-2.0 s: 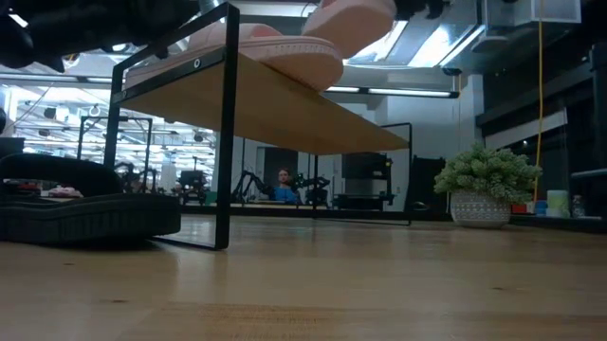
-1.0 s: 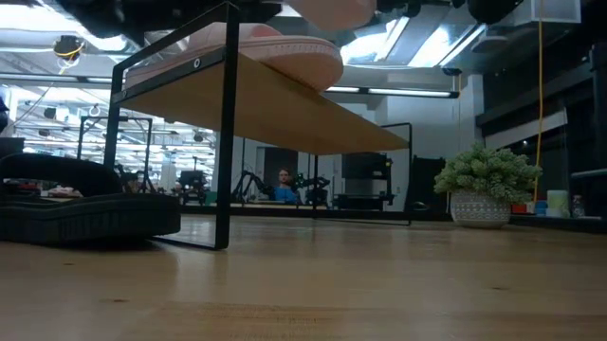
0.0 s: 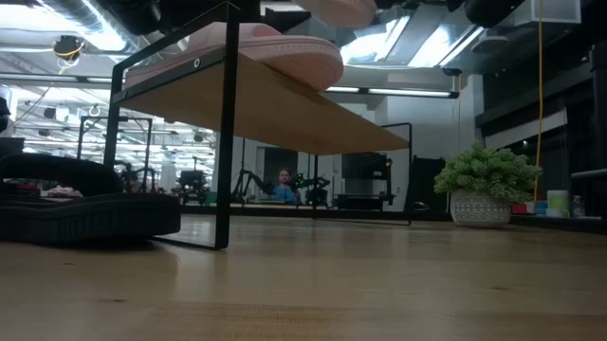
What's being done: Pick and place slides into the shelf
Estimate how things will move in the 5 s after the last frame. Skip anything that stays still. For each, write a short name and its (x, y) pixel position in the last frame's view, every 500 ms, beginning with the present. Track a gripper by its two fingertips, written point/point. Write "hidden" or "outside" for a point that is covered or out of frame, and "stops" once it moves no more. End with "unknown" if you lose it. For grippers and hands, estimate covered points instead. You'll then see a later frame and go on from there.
pink slide sandal: (331, 0) (331, 0) (327, 0) (321, 0) (315, 6) (314, 11) (315, 16) (305, 19) (293, 18) (276, 15) (270, 14)
robot's left gripper: (308, 15)/outside (310, 4)/outside (307, 8)/outside (305, 11)/outside (303, 18)/outside (305, 18)/outside (305, 14)/(307, 6) (297, 6)/outside (292, 13)/(292, 6) (278, 2)/outside (267, 2)/outside

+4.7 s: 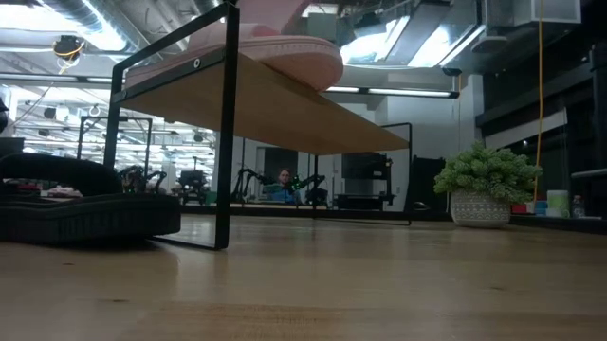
pink slide sandal: (268, 14) (271, 14) (275, 14) (279, 14) (283, 13) (294, 12) (309, 12) (324, 13) (338, 22) (344, 37) (341, 70)
robot's left gripper: outside (267, 3)/outside (267, 11)/(265, 6) (267, 13)/(265, 9) (268, 14)/(266, 10) (269, 10)/(268, 5) outside outside outside outside outside
robot's right gripper: outside outside outside outside outside outside outside outside outside (377, 11)/(380, 13) (373, 47)/(377, 50)

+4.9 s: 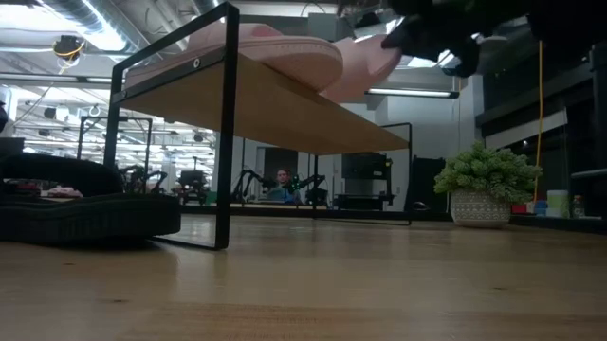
pink slide sandal: (344, 70) (326, 69) (314, 70) (313, 75) (311, 80) (313, 82) (313, 82) (317, 88) stops
robot's right gripper: (380, 46)/(383, 50) (359, 38)/(363, 42) (352, 41)/(356, 45) (357, 52)/(361, 56) (342, 58)/(355, 71) (342, 63)/(355, 75) (344, 63)/(357, 75) (346, 74)/(359, 86) (346, 66)/(358, 79) (344, 93)/(356, 107) (336, 83)/(348, 99)

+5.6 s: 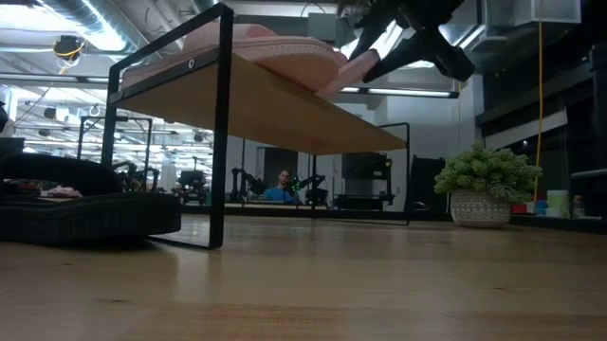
pink slide sandal: (318, 85) (318, 91) (319, 97) (319, 102) stops
robot's right gripper: (343, 69)/(357, 84) (348, 88)/(363, 102) (345, 92)/(358, 104) (338, 88)/(368, 115) (332, 74)/(367, 110) (337, 6)/(368, 54) (381, 28)/(401, 53) (406, 42)/(408, 67) (409, 55)/(411, 77) (394, 65)/(391, 66) (366, 66)/(364, 63)

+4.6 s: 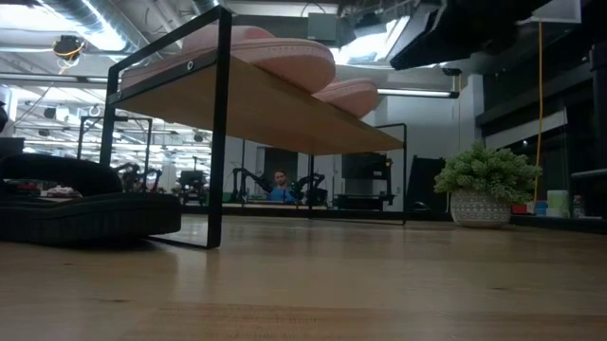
pink slide sandal: (320, 102) (320, 102) (320, 101) (310, 93) (303, 88) (301, 89) (295, 91) (292, 94) stops
robot's left gripper: outside outside (248, 1)/outside stops
robot's right gripper: (389, 69)/(387, 67) (362, 71)/(359, 67) (331, 95)/(329, 88) (315, 79)/(315, 74) (315, 78)/(315, 77) (313, 78)/(313, 77) (302, 83)/(302, 82) (302, 82)/(302, 81) (308, 90)/(306, 84) (312, 73)/(306, 62) (326, 48)/(324, 47)

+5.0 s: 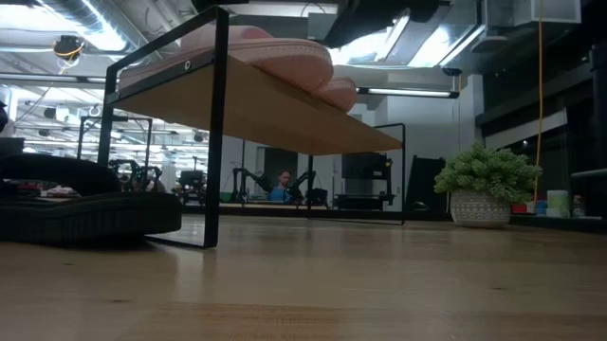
robot's left gripper: (247, 2)/outside (244, 7)/outside (230, 0)/outside outside outside (112, 6)/outside (64, 55)/(63, 28) (21, 91)/(34, 80) (32, 101)/(47, 88) (27, 132)/(44, 115) (16, 177)/(38, 160)
robot's right gripper: (325, 49)/(323, 47) (347, 48)/(347, 48) (367, 65)/(366, 65) (378, 80)/(378, 80) (409, 118)/(409, 118) (419, 103)/(418, 103) (429, 120)/(427, 120) (430, 130)/(430, 130) (428, 126)/(427, 125) (426, 122)/(425, 122) (419, 121)/(418, 121)

